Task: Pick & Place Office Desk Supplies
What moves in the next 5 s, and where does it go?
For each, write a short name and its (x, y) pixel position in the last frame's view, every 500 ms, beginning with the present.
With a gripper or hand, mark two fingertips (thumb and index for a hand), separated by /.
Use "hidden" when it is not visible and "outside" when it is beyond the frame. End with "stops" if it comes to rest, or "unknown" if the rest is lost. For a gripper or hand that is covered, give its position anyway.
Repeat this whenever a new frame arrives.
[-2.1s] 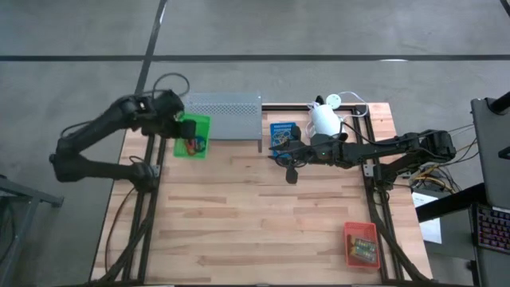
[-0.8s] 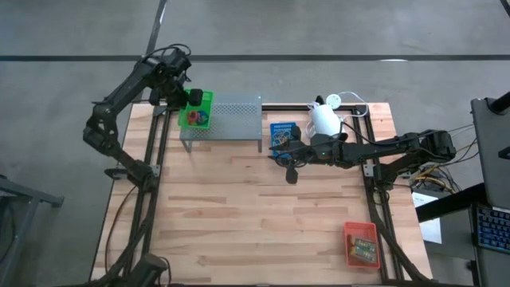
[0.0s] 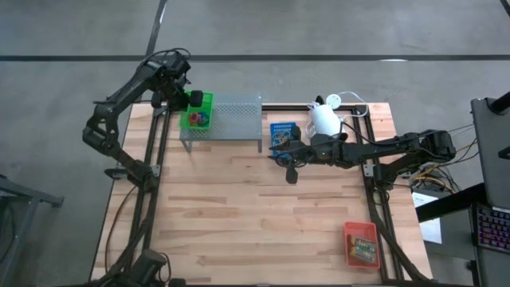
robot's left gripper: (185, 111)/(186, 111) (184, 113)/(186, 113) (183, 116)/(186, 115) (180, 115)/(188, 115) (173, 109)/(180, 108) (165, 101)/(173, 102) (183, 118)/(190, 123) (185, 147)/(190, 155) (181, 155)/(186, 165) (175, 155)/(179, 165) (176, 157)/(179, 167)

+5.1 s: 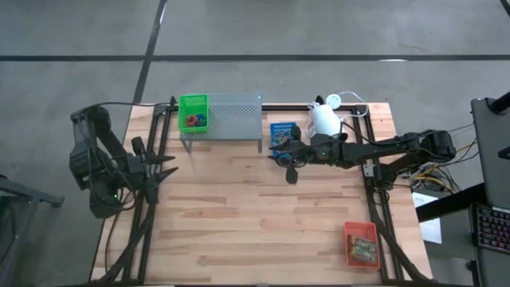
blue plastic basket: (284, 140) (284, 140) (284, 140) (284, 140) (284, 140) (284, 140) (284, 140) (285, 140) (284, 139) (281, 132) (277, 121)
robot's right gripper: (268, 156)/(269, 150) (268, 156)/(268, 149) (271, 155)/(272, 148) (282, 154)/(283, 148) (288, 161)/(288, 155) (286, 159)/(286, 153) (286, 159)/(286, 155) (286, 157)/(286, 157) (284, 156)/(284, 156) (284, 154)/(284, 153) (282, 143)/(282, 142)

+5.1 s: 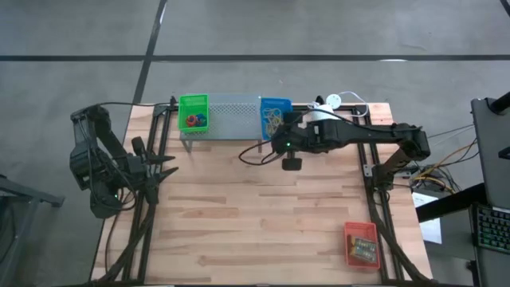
blue plastic basket: (277, 119) (262, 112) (244, 111) (245, 111) (249, 109) stops
robot's right gripper: (280, 140)/(280, 140) (267, 131)/(267, 131) (251, 128)/(251, 127) (249, 126)/(249, 126) (251, 125)/(251, 125) (252, 127)/(252, 127) (251, 129)/(251, 129) (250, 131)/(250, 127) (251, 123)/(251, 118) (257, 120)/(257, 115) (271, 105)/(271, 100)

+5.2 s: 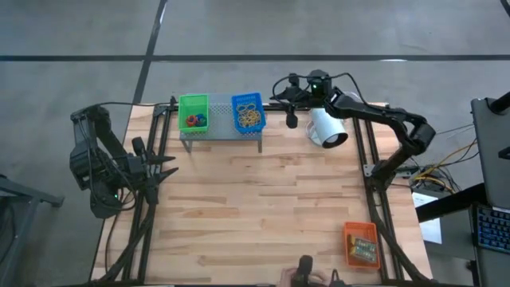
blue plastic basket: (249, 112) (249, 112) (246, 114) (242, 116) (236, 118) (230, 119) (228, 119) (227, 120) stops
human hand: (294, 269)/(314, 272) (290, 253)/(308, 256) (281, 254)/(299, 256) (271, 265)/(289, 266) (262, 273)/(281, 273) (255, 274)/(274, 276) (257, 274)/(274, 276) (264, 276)/(280, 279) outside outside outside
robot's right gripper: (270, 104)/(270, 99) (263, 97)/(263, 93) (266, 103)/(266, 99) (256, 111)/(256, 108) (249, 116)/(248, 112) (242, 114)/(243, 111) (240, 113)/(240, 109) (251, 122)/(251, 119) (249, 134)/(249, 130) (247, 134)/(247, 130) (241, 134)/(241, 130)

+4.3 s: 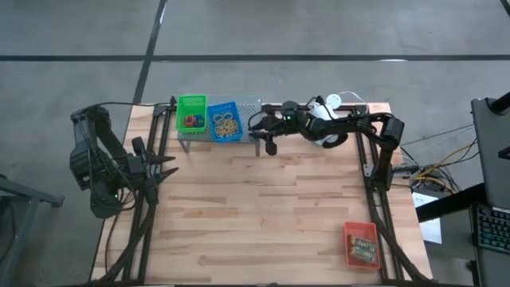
robot's right gripper: (248, 135)/(248, 131) (243, 134)/(243, 130) (239, 135)/(239, 131) (239, 131)/(240, 127) (245, 138)/(246, 134) (241, 141)/(243, 136) (228, 139)/(232, 134) (228, 136)/(232, 131) (258, 141)/(261, 135) (289, 160)/(290, 153) (321, 189)/(322, 182)

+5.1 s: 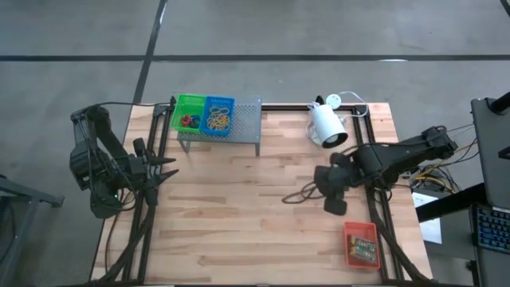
robot's right gripper: (325, 192)/(326, 186) (349, 213)/(350, 206) (356, 223)/(357, 217) (354, 224)/(355, 218) (352, 229)/(353, 224) (349, 232)/(350, 227) (350, 233)/(350, 227) (351, 237)/(351, 231) (350, 236)/(351, 231) (351, 234)/(351, 228) (352, 230)/(353, 225)

